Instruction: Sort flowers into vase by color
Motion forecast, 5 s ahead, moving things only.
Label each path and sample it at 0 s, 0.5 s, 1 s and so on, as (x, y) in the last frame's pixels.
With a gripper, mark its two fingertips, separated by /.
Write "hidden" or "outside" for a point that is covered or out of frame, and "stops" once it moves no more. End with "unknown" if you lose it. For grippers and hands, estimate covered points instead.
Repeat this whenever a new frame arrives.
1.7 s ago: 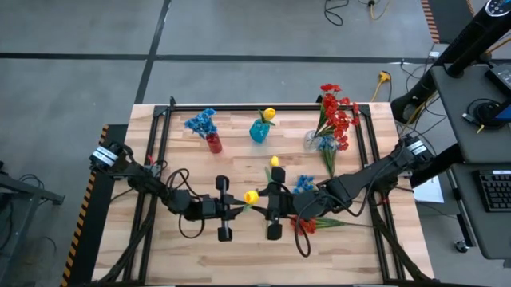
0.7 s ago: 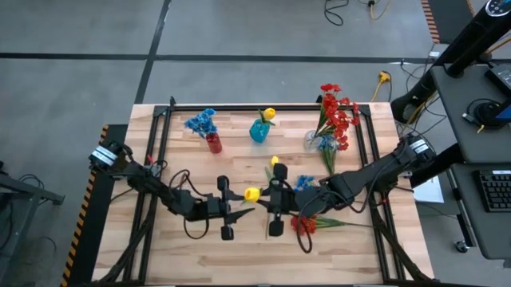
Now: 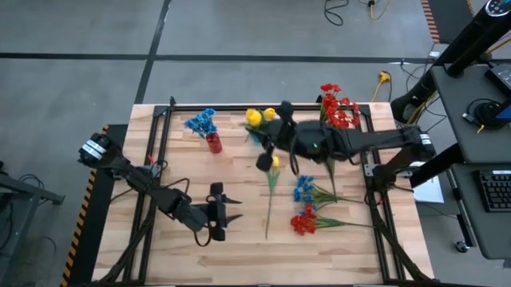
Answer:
yellow tulip: (254, 124) (237, 98) (236, 93) (238, 92) (239, 94) (239, 95) (241, 98) (244, 103) stops
robot's right gripper: (248, 124)/(248, 124) (237, 103)/(237, 103) (239, 98)/(239, 97) (241, 98)/(241, 97) (243, 99)/(243, 99) (242, 101)/(242, 101) (243, 103)/(245, 100) (244, 105)/(247, 99) (249, 97)/(255, 90) (266, 117)/(270, 109) (295, 190)/(296, 181)

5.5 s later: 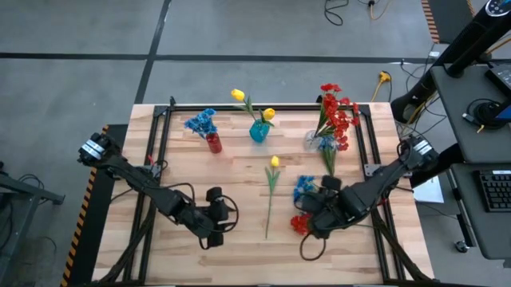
blue flower bunch: (317, 193) (317, 193) (315, 193) (314, 192) (310, 183) (306, 174) (302, 165) (293, 164) (269, 180) (247, 191) (239, 191)
red flower bunch: (317, 222) (317, 222) (316, 222) (315, 222) (309, 217) (304, 213) (299, 209) stops
robot's left gripper: (236, 212)/(236, 222) (238, 211)/(238, 221) (238, 207)/(239, 217) (238, 206)/(239, 216) (239, 203)/(240, 213) (242, 200)/(243, 210) (248, 201)/(250, 213) (252, 201)/(254, 212) (254, 183)/(258, 196) (259, 188)/(261, 205) (245, 185)/(249, 201)
robot's right gripper: (314, 212)/(317, 201) (329, 205)/(333, 194) (319, 201)/(322, 191) (317, 197)/(317, 196) (315, 188)/(315, 188) (317, 177)/(317, 177) (311, 171)/(311, 171) (300, 169)/(300, 169) (275, 185)/(275, 185) (257, 190)/(257, 190) (257, 181)/(257, 181)

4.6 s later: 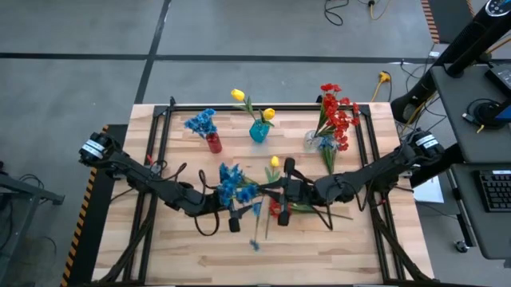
blue flower bunch: (243, 193) (238, 191) (239, 184) (239, 178) (238, 180) (236, 183) (235, 187) (210, 167) (192, 147) (190, 139) (196, 132)
robot's left gripper: (257, 186)/(260, 202) (245, 185)/(249, 200) (251, 179)/(257, 195) (250, 174)/(256, 191) (250, 177)/(255, 189) (252, 182)/(253, 185) (251, 182)/(251, 183) (226, 160)/(226, 161) (204, 147)/(204, 147) (204, 135)/(204, 135) (206, 129)/(207, 129)
robot's right gripper: (256, 186)/(256, 186) (257, 181)/(257, 181) (256, 179)/(256, 179) (250, 184)/(250, 184) (248, 185)/(248, 185) (252, 181)/(252, 181) (253, 188)/(254, 179) (265, 185)/(267, 172) (270, 183)/(272, 171) (267, 181)/(269, 169) (259, 178)/(262, 167)

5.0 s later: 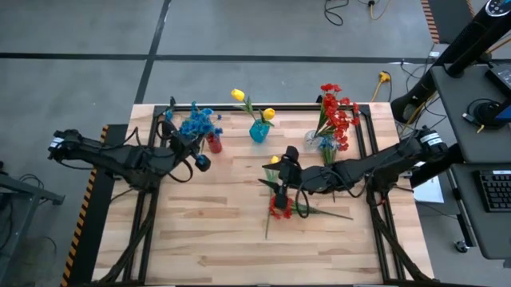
blue flower bunch: (196, 132) (197, 128) (198, 126) (200, 125) (201, 128) (202, 129) (203, 130) (203, 130) (204, 131) (206, 132) (208, 133)
robot's left gripper: (206, 129)/(207, 129) (208, 125)/(209, 125) (208, 122)/(208, 122) (209, 123)/(210, 123) (212, 125)/(212, 125) (212, 125)/(213, 125) (213, 127)/(213, 127) (213, 128)/(213, 128) (213, 130)/(213, 130) (214, 132)/(215, 132) (216, 134)/(217, 134)
robot's right gripper: (259, 178)/(262, 167) (261, 168)/(265, 157) (263, 163)/(267, 152) (266, 147)/(270, 137) stops

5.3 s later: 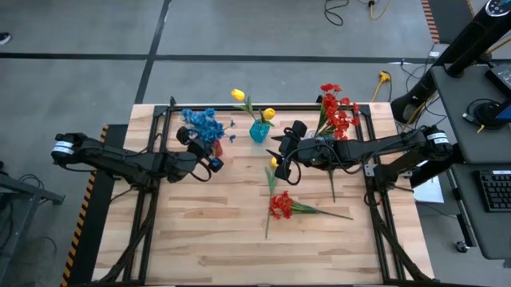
robot's left gripper: (216, 134)/(216, 134) (214, 132)/(218, 136) (209, 127)/(219, 138) (206, 127)/(216, 139) (203, 123)/(213, 137) (199, 118)/(208, 133) (188, 126)/(197, 142) (193, 162)/(199, 179) (189, 182)/(194, 196) (191, 182)/(196, 197) (193, 183)/(198, 197)
robot's right gripper: (266, 148)/(271, 138) (266, 148)/(271, 138) (266, 148)/(271, 138) (266, 148)/(271, 138) (266, 148)/(271, 138) (266, 148)/(271, 138) (268, 149)/(271, 139) (270, 152)/(274, 142) (283, 179)/(285, 169) (291, 187)/(297, 180) (283, 189)/(290, 184)

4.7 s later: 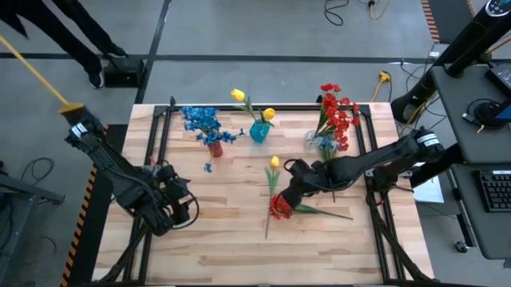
yellow tulip: (271, 187) (271, 187) (271, 187) (271, 187) (271, 187) (271, 187) (271, 187) (271, 186) (267, 181) (257, 171) (247, 162)
robot's left gripper: (191, 182)/(196, 197) (196, 186)/(201, 200) (203, 199)/(208, 214) (206, 206)/(211, 220) (207, 207)/(212, 221) (207, 207)/(212, 221) (207, 207)/(212, 221) (207, 207)/(212, 221) (208, 208)/(213, 222) (214, 206)/(217, 222) (212, 202)/(214, 217)
robot's right gripper: (288, 188)/(295, 182) (274, 188)/(281, 182) (269, 179)/(276, 174) (266, 177)/(274, 173) (266, 177)/(273, 173) (265, 177)/(276, 172) (264, 177)/(273, 173) (265, 176)/(271, 174) (267, 176)/(267, 176) (250, 170)/(250, 170) (241, 158)/(241, 158)

